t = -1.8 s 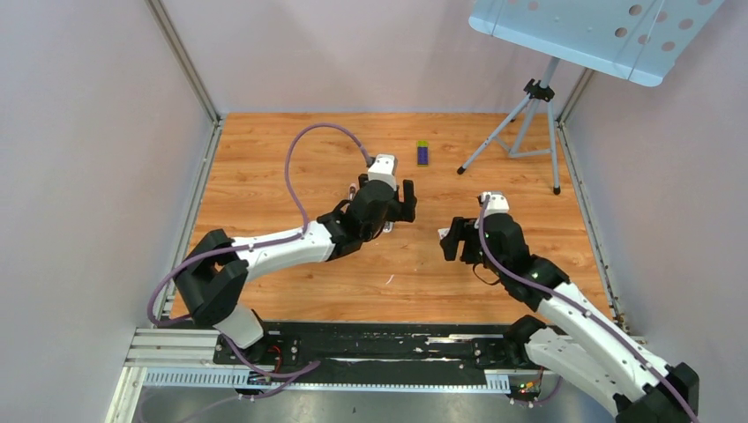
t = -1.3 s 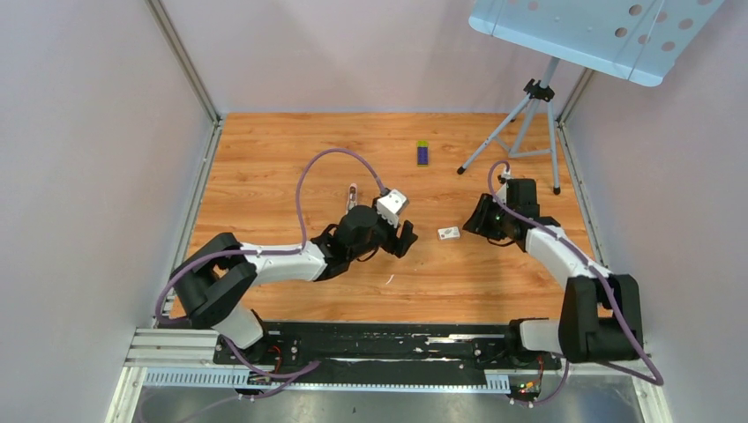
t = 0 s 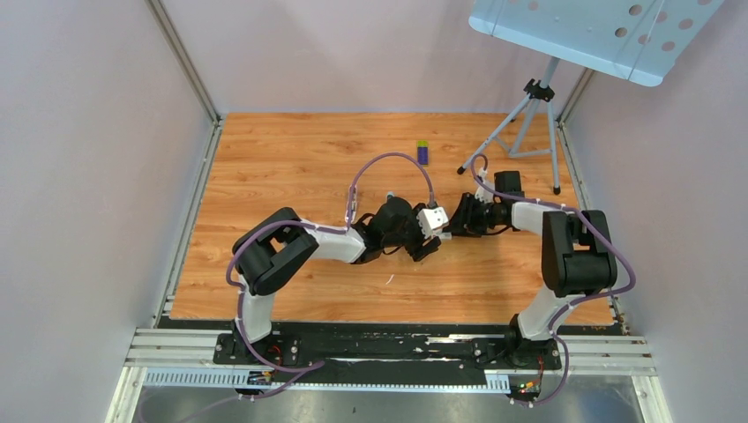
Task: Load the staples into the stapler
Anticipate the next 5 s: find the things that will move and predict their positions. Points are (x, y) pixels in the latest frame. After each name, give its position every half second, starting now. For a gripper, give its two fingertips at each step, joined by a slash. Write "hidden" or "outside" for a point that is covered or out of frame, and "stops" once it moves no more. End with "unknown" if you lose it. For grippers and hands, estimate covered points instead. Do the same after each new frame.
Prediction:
white staple box sleeve: (444, 235) hidden hidden hidden (422, 247) (399, 266) (390, 273) (391, 275) stops
robot's left gripper: (430, 229)/(439, 249) (432, 231)/(438, 252) (433, 232)/(438, 248) (433, 233)/(437, 243) (423, 240)/(426, 248) (392, 263)/(396, 271) (383, 273)/(387, 281) (387, 273)/(391, 281) stops
robot's right gripper: (443, 230)/(450, 233) (438, 229)/(444, 231) (438, 229)/(444, 231) (439, 228)/(444, 230) (442, 225)/(448, 227) (429, 254)/(436, 256) (410, 264)/(418, 265) (396, 270)/(403, 271) stops

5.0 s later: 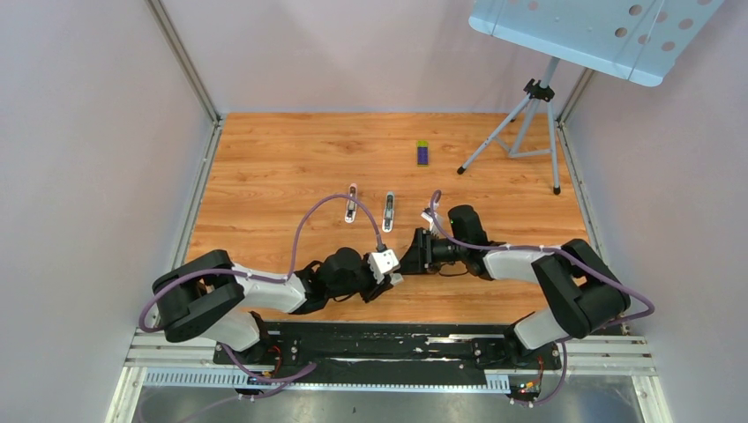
robot's left gripper: (390, 277)/(394, 285) (388, 278)/(393, 287) (387, 278)/(392, 286) (389, 276)/(394, 286) (389, 276)/(394, 287) (383, 274)/(389, 288) (375, 276)/(382, 295) stops

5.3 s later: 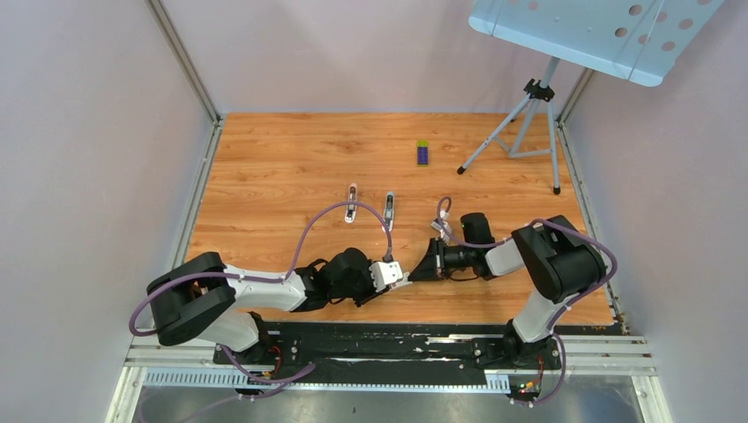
white staple box sleeve: (403, 282) (408, 280) (413, 278) stops
robot's left gripper: (381, 284)/(383, 293) (379, 281)/(382, 290) (374, 257)/(385, 279) (344, 225)/(372, 244) (341, 246)/(363, 251) (335, 260)/(359, 267) (316, 247)/(345, 254) (303, 240)/(335, 250) (292, 235)/(326, 245) stops
robot's right gripper: (408, 278)/(408, 278) (421, 272)/(422, 273) (427, 264)/(436, 268) (425, 257)/(441, 258) (407, 267)/(418, 264) (390, 269)/(399, 265) (384, 273)/(393, 268) (386, 280)/(392, 276) stops

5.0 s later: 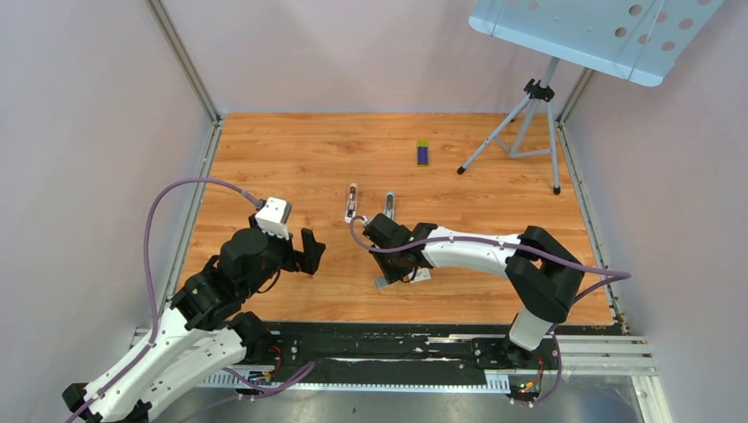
robot's right gripper: (387, 279)/(392, 276) (387, 279)/(392, 276) (387, 279)/(392, 277) (388, 279)/(391, 277) (385, 276)/(389, 274) (380, 250)/(384, 248) (381, 222)/(385, 221) (377, 219)/(380, 218) (379, 224)/(382, 223) (381, 226)/(384, 226) (382, 215)/(385, 214)

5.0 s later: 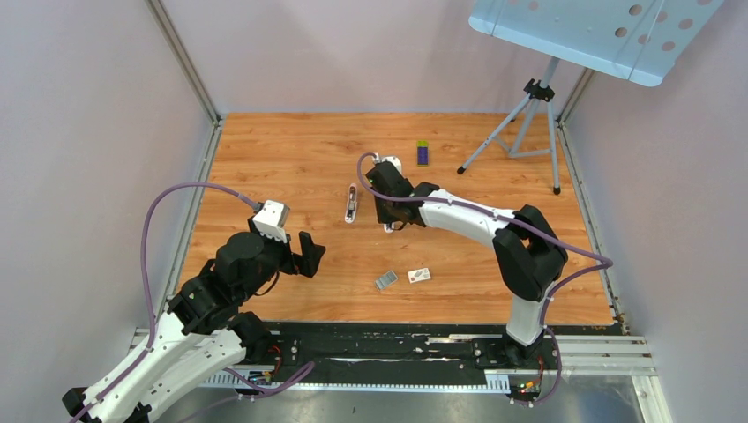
robot's right gripper: (382, 215)/(385, 214) (402, 222)/(405, 222) (395, 219)/(399, 219) (391, 215)/(395, 215) stops

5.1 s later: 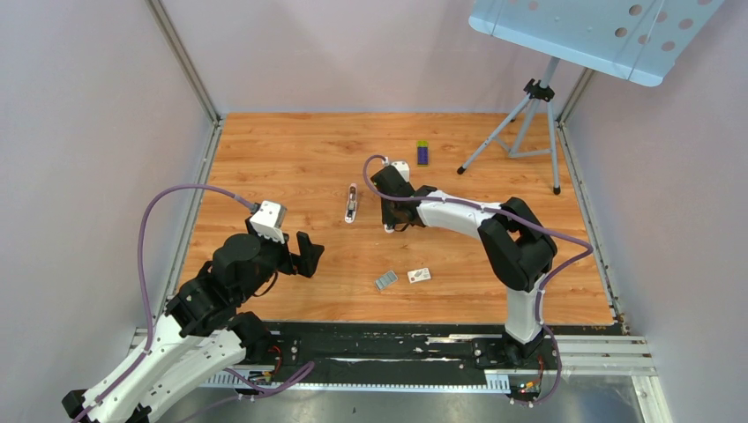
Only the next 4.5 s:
robot's left gripper: (289, 235)/(323, 245) (289, 235)/(322, 245) (288, 234)/(321, 244) (288, 234)/(321, 244) (287, 234)/(321, 244) (287, 234)/(321, 244) (287, 234)/(321, 244) (289, 234)/(322, 244) (326, 232)/(351, 238) (351, 221)/(374, 224)
robot's right gripper: (387, 217)/(392, 217) (386, 212)/(395, 211) (385, 207)/(400, 205) (390, 209)/(401, 207) (389, 210)/(400, 209) (389, 212)/(400, 210) (390, 215)/(401, 213) (390, 209)/(400, 207) (392, 192)/(400, 191) (383, 190)/(391, 189)

